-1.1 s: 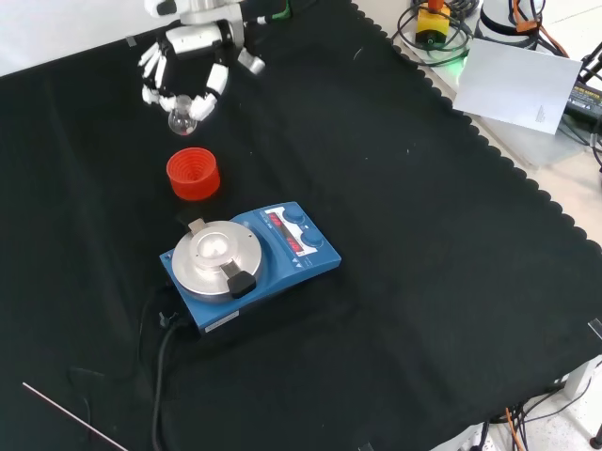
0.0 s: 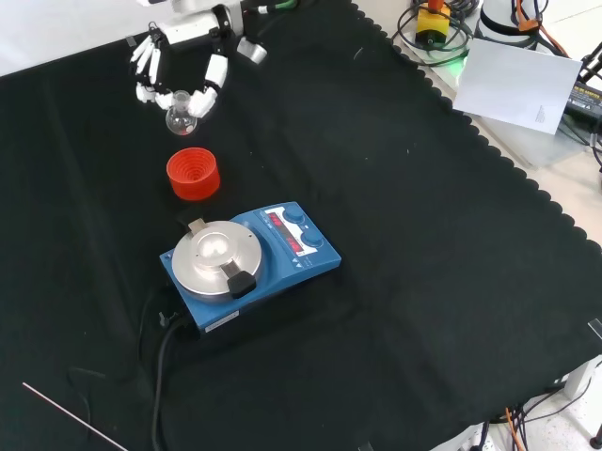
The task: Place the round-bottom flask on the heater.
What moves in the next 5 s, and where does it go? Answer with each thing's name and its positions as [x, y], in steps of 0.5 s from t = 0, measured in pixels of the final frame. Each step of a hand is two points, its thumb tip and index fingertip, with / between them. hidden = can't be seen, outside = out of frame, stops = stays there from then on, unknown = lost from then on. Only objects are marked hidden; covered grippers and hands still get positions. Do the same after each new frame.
glass round-bottom flask: [182, 115] [168, 141] [169, 161] [173, 180] [177, 198] [190, 210] [203, 220] [207, 229] [209, 234] stops
white five-fingered robot hand: [194, 111]/[169, 103] [182, 137]/[156, 132] [183, 156]/[156, 152] [187, 173]/[160, 172] [191, 191]/[164, 191] [204, 203]/[177, 203] [217, 213]/[190, 214] [220, 221]/[193, 224] [221, 227]/[195, 229] stops

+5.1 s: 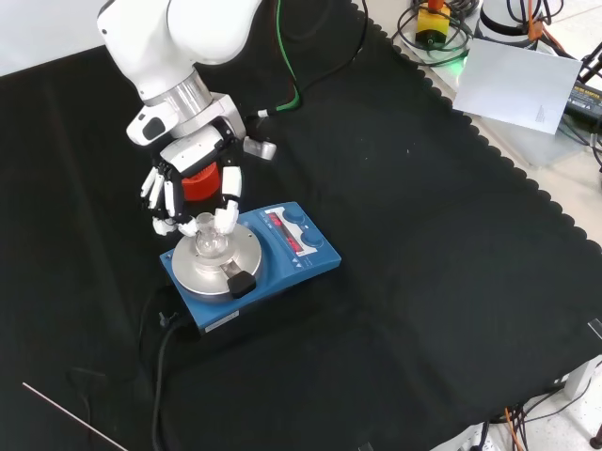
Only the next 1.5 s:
white five-fingered robot hand: [222, 229]/[194, 231] [214, 223]/[187, 228] [214, 219]/[172, 225] [216, 208]/[150, 210]

